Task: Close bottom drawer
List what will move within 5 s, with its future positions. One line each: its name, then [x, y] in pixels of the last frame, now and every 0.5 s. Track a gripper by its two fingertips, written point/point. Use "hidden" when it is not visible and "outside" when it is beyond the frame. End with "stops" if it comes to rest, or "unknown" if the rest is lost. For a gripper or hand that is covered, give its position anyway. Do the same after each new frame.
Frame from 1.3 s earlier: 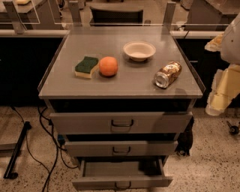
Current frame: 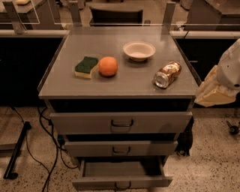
robot gripper with yellow fingers: [196, 95]/[195, 101] [181, 123]/[181, 128] [167, 152]/[167, 155] [168, 154]/[168, 157] [176, 168]/[175, 171] [177, 176]/[177, 179] [175, 182]/[175, 185] [172, 187]/[172, 190] [169, 189]/[169, 190] [167, 190]/[166, 190] [164, 190]/[163, 190]

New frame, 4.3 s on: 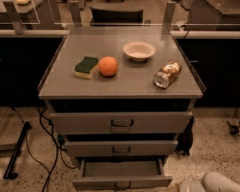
gray drawer with black handle: [122, 174] [122, 174] [122, 174] [122, 174] [122, 174] [122, 174] [122, 173] [122, 171] [122, 167] [122, 164] [122, 162]
robot gripper with yellow fingers: [168, 190]/[168, 190] [165, 190]/[164, 190] [160, 190]/[159, 190] [155, 189]/[155, 190] [155, 188]/[154, 190] [153, 186]/[153, 189] [152, 185]/[151, 187] [151, 182]/[150, 184] [149, 177]/[148, 179] [146, 173]/[145, 176] [144, 171]/[143, 173]

